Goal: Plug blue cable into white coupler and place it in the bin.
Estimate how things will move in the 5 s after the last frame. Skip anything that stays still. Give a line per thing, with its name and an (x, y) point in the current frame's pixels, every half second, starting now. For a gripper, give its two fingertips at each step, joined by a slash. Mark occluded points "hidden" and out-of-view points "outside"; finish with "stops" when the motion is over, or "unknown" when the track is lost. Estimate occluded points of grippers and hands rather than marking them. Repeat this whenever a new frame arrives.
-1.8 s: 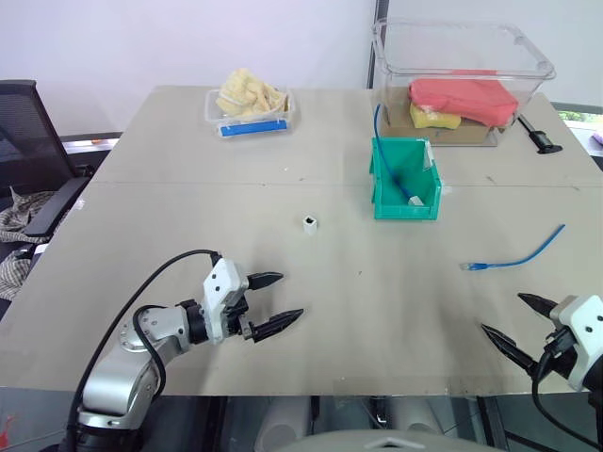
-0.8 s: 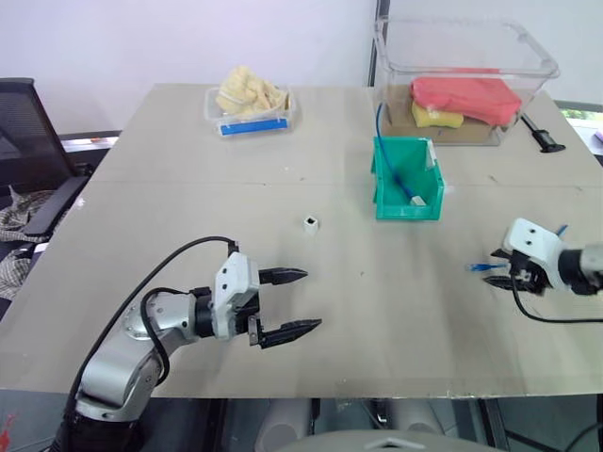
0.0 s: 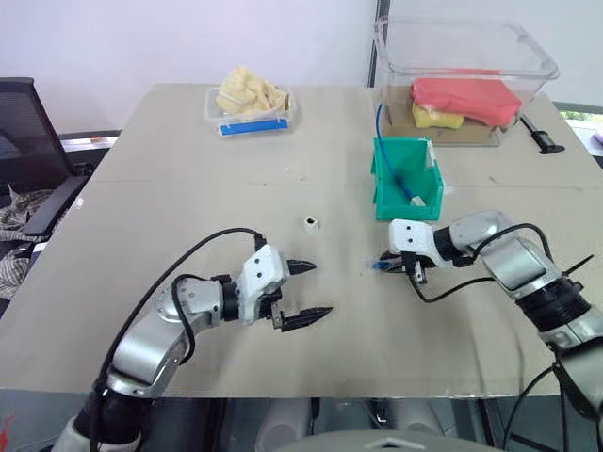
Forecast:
blue network cable: (424, 258) (425, 257) (427, 254) (434, 241) (441, 224) (445, 210) (449, 207) (452, 210) (453, 213) (457, 216) (425, 194)
small white coupler: (310, 225) (310, 225) (310, 225) (310, 225) hidden hidden hidden (310, 225) (310, 225) (311, 226) (335, 246)
left gripper: (317, 266)/(333, 308) (352, 251)/(367, 289) (370, 255)/(378, 274) (378, 252)/(380, 260) (377, 238)/(377, 248) (373, 231)/(375, 242) (331, 218)/(341, 234) (293, 213)/(307, 233) (305, 218)/(314, 241) (313, 221)/(320, 239) (338, 241)/(346, 257)
right gripper: (380, 258)/(379, 269) (431, 275)/(415, 308) (464, 289)/(436, 327) (456, 283)/(426, 304) (406, 251)/(390, 256) (379, 232)/(374, 234) (382, 231)/(377, 234) (386, 234)/(381, 238) (388, 239)/(383, 243) (391, 244)/(386, 247) (376, 243)/(371, 248)

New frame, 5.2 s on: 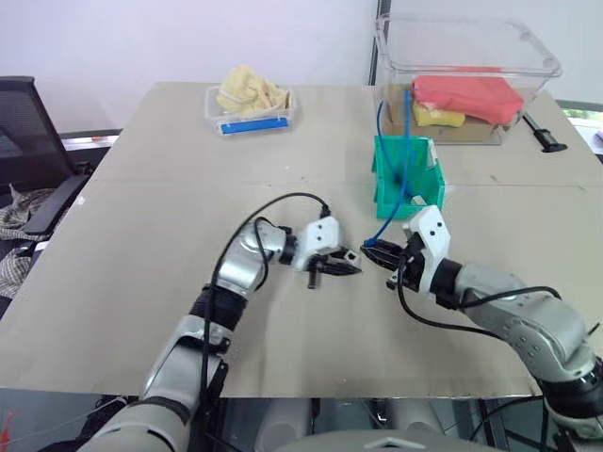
blue network cable: (402, 179) (381, 177) (389, 177) (389, 179) (381, 180) (369, 183) (367, 184) (351, 186) (351, 186) (349, 182) (339, 173)
small white coupler: (351, 258) (363, 258) (362, 256) (361, 254) (361, 255) (360, 256) (361, 258) (360, 258) (361, 259) (361, 253) (357, 244)
left gripper: (354, 252)/(362, 270) (365, 253)/(375, 268) (364, 252)/(373, 268) (363, 250)/(370, 267) (363, 250)/(370, 268) (362, 251)/(370, 268) (363, 252)/(371, 269) (362, 252)/(370, 269) (363, 253)/(372, 269) (362, 248)/(371, 264) (360, 240)/(368, 254)
right gripper: (366, 241)/(360, 248) (364, 240)/(360, 249) (366, 239)/(361, 248) (366, 240)/(362, 249) (365, 241)/(360, 250) (363, 242)/(358, 250) (363, 245)/(358, 253) (360, 246)/(356, 254) (361, 248)/(353, 264) (374, 244)/(357, 275) (392, 238)/(368, 271)

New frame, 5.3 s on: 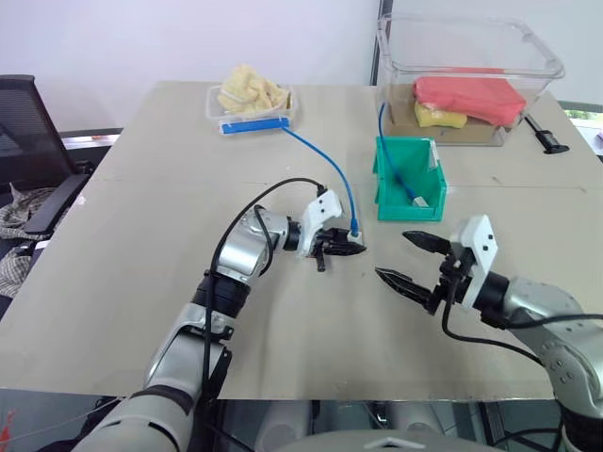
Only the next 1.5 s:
blue network cable: (334, 169) (363, 106) (377, 139) (386, 154)
small white coupler: (355, 238) (396, 170) (400, 189) (404, 199)
left gripper: (358, 234)/(367, 249) (400, 172)/(409, 180) (399, 157)/(420, 168) (338, 182)/(360, 208)
right gripper: (402, 234)/(375, 268) (469, 239)/(425, 267) (487, 241)/(438, 266) (498, 234)/(451, 263)

